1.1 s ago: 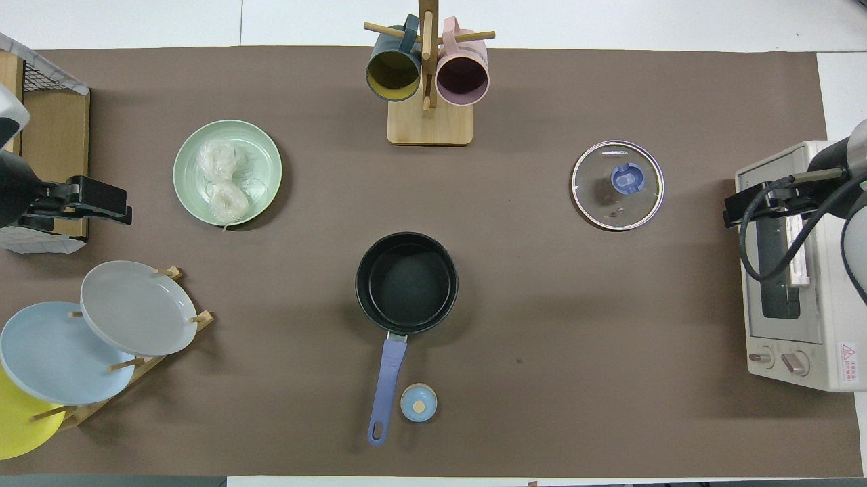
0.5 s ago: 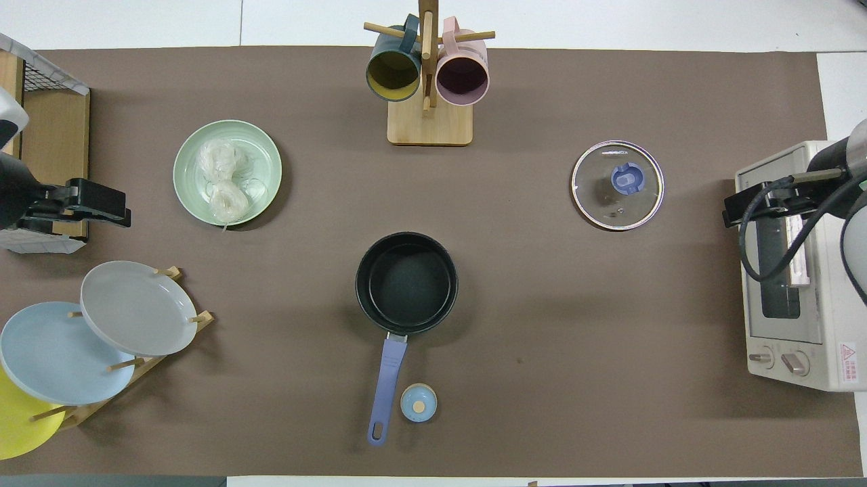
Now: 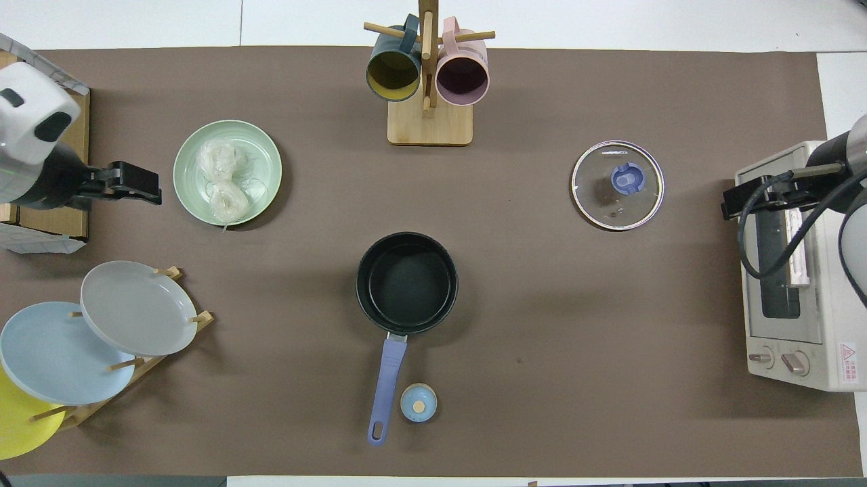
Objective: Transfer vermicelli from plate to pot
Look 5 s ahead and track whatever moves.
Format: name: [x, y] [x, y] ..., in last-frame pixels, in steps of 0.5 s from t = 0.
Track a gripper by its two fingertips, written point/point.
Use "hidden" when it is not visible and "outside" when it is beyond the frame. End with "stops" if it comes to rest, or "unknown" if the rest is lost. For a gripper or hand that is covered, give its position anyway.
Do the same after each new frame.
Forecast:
white vermicelli bundle: [224, 181] [224, 181] [224, 181] [233, 183] [295, 201] [411, 291] [411, 291] [411, 288] [409, 285] [409, 285] hidden
glass lid with blue knob: [618, 185] [618, 185] [618, 185] [618, 185] [618, 185] [618, 185] [616, 186] [613, 187] [601, 188] [546, 201] [464, 238]
robot's left gripper: [152, 195]/[84, 201] [233, 164]/[186, 171] [236, 170]/[204, 175] [225, 162]/[214, 164] [293, 173]/[279, 179] [408, 275]/[395, 279] [407, 277]/[395, 282] [416, 268]/[391, 277] [300, 197]/[238, 216] [239, 193]/[175, 213] [123, 186]/[51, 196]
robot's right gripper: [800, 204]/[728, 212] [762, 178]/[696, 187] [696, 153]/[639, 160] [661, 156]/[610, 162] [645, 161]/[598, 171] [642, 167]/[597, 179] [636, 170]/[601, 181] [634, 171]/[603, 181] [630, 168]/[599, 179] [573, 182]/[536, 189] [491, 219]/[451, 220]

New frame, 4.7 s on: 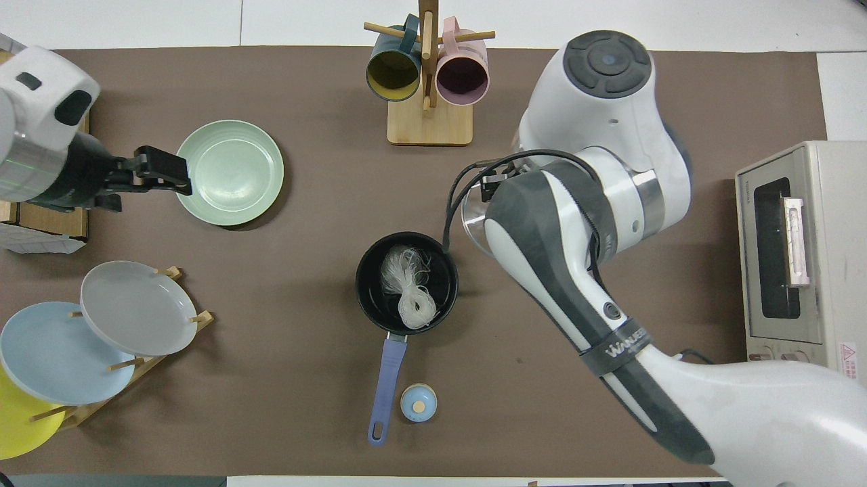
glass lid with blue knob: [512, 212] [434, 254] [405, 278] stops
robot's left gripper: [189, 185]/[124, 202] [115, 193]/[42, 201] [121, 198]/[48, 206] [121, 200]/[48, 207] [124, 200]/[51, 207] [125, 200]/[52, 207] [126, 200]/[53, 207] [125, 200]/[52, 208] [121, 218]/[47, 226] stops
robot's right gripper: [543, 195]/[504, 199] [465, 237]/[425, 237] [432, 268]/[392, 266] [423, 275]/[385, 272] [425, 278]/[388, 276] [430, 276]/[380, 274] [468, 231]/[411, 230] [654, 190]/[588, 195] [757, 214]/[687, 213] [789, 213]/[718, 220] [799, 214]/[729, 221]

